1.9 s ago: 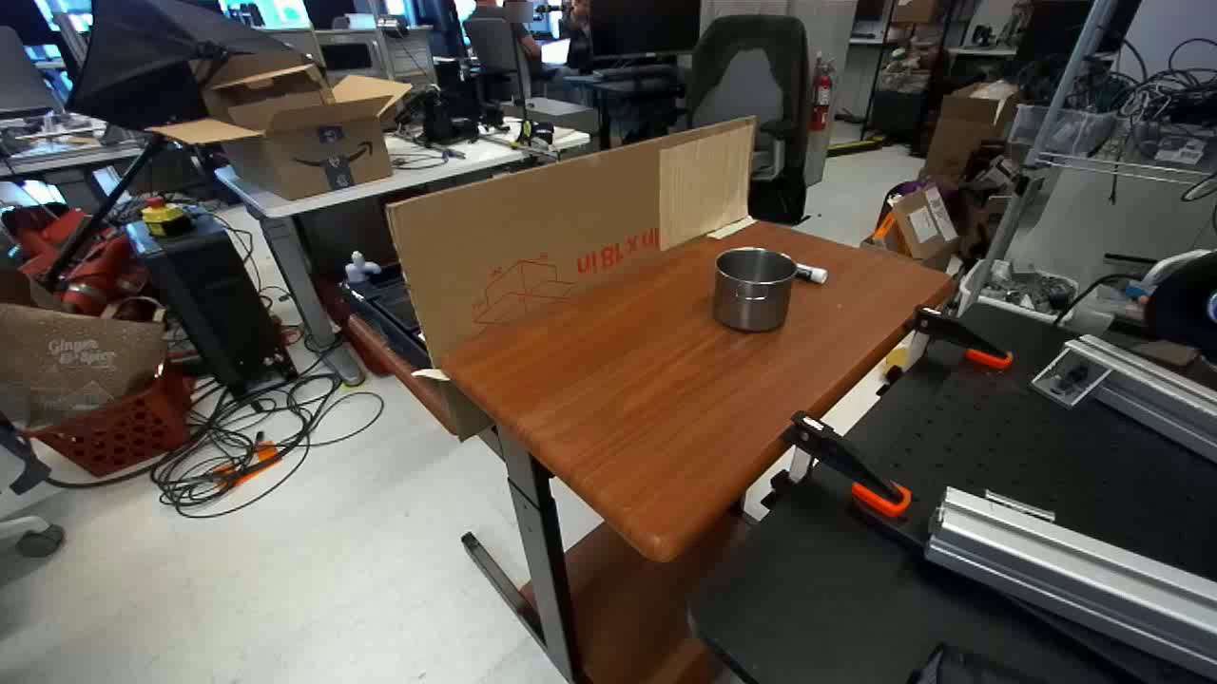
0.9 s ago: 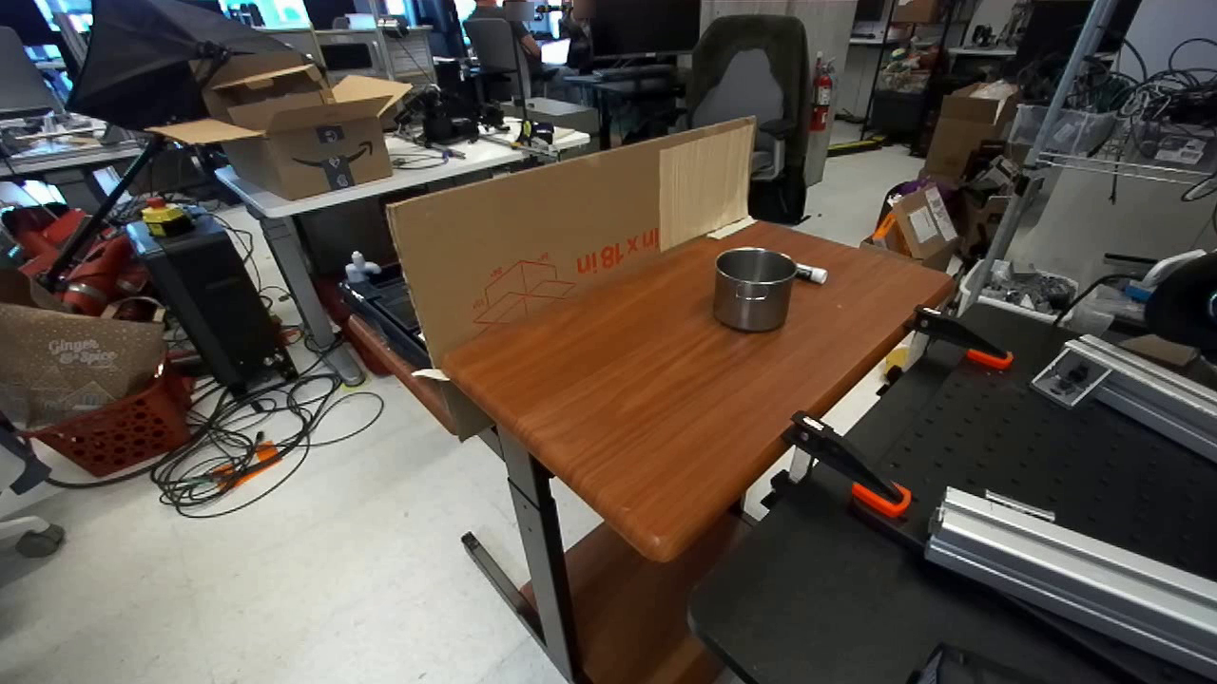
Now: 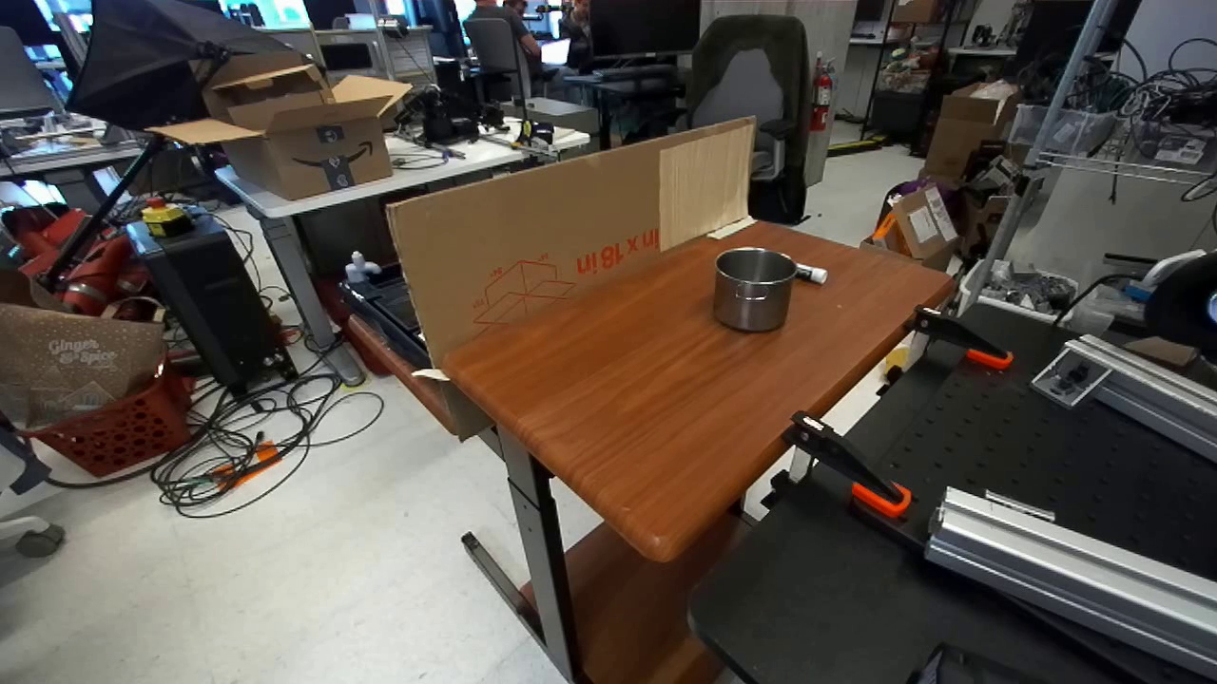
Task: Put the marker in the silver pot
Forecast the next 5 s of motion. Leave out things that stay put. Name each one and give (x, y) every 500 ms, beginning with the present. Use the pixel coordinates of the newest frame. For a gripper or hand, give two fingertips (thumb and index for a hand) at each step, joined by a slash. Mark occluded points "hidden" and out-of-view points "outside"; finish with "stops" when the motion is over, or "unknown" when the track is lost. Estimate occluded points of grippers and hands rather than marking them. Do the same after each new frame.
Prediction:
human hand: outside outside outside outside outside (1092, 166)/(1069, 177) (1065, 192)/(1040, 203) (1051, 208)/(1027, 215) (1051, 210)/(1026, 220) (1063, 191)/(1038, 201) (1094, 150)/(1068, 164)
gripper: outside outside (978, 40)/(916, 28) (944, 63)/(897, 65) (903, 105)/(865, 116) (881, 152)/(849, 166) (850, 199)/(821, 217) (808, 223)/(776, 242) (781, 247)/(748, 266) (758, 255)/(743, 263) (748, 240)/(740, 244)

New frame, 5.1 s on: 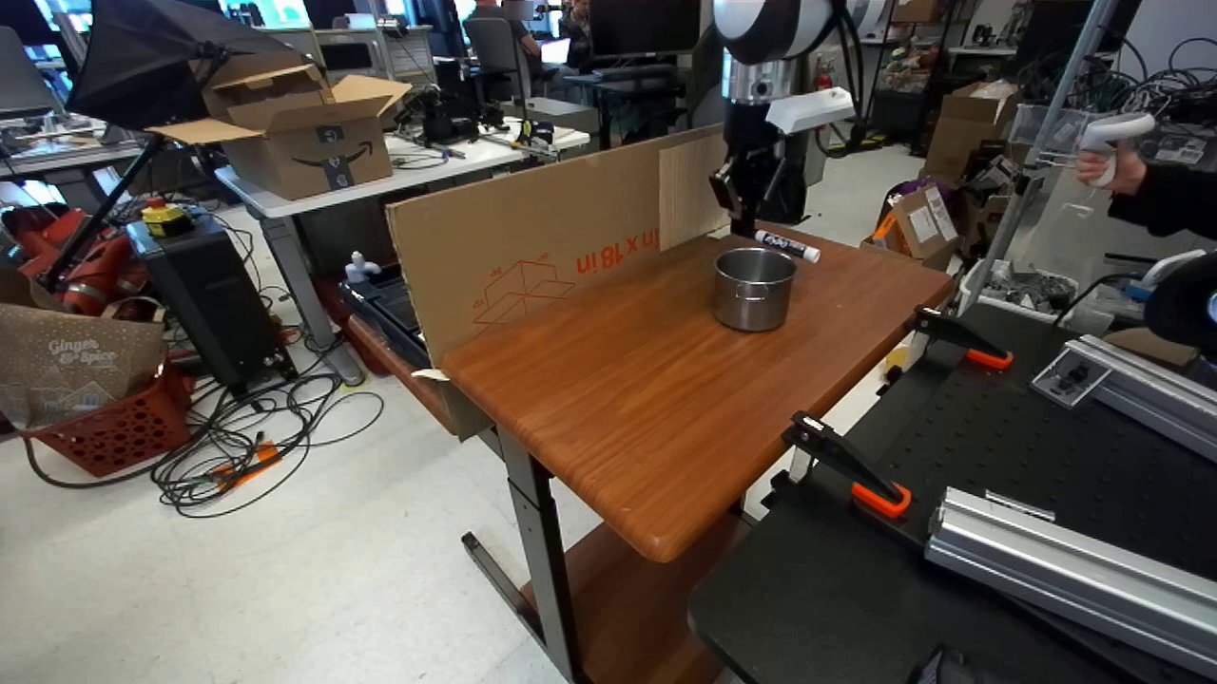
white marker with black cap: (776, 241) (747, 168) (725, 131) (718, 148) (712, 178) (717, 201) (730, 211) (749, 226) (765, 231) (762, 236) (754, 250)
human hand: (1103, 139)/(1076, 154) (1160, 85)/(1132, 96) (1194, 78)/(1171, 88) (1209, 89)/(1192, 97) outside outside outside outside (1215, 169)/(1202, 181) (1209, 166)/(1190, 180) (1206, 167)/(1185, 180)
gripper: (746, 232)/(739, 235) (717, 144)/(707, 147) (693, 100)/(682, 103) (689, 110)/(678, 114) (683, 136)/(671, 140) (688, 155)/(676, 159) (701, 168)/(689, 173) (721, 180)/(709, 186) (737, 184)/(724, 189) (736, 187)/(723, 193) (724, 202)/(711, 207)

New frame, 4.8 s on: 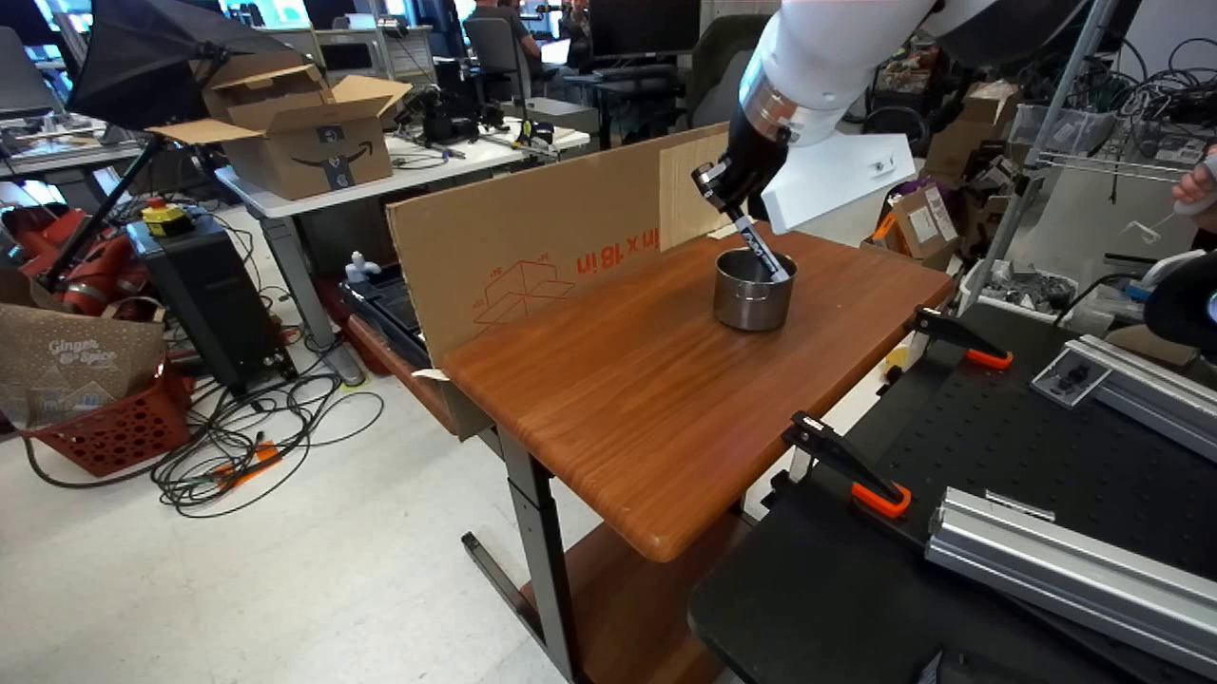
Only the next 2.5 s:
white marker with black cap: (757, 243) (748, 261) (743, 272) stops
gripper: (729, 199)/(717, 204) (720, 214)/(708, 219) (727, 221)/(697, 235) (739, 205)/(679, 232) (723, 164)/(659, 187) (724, 165)/(661, 189)

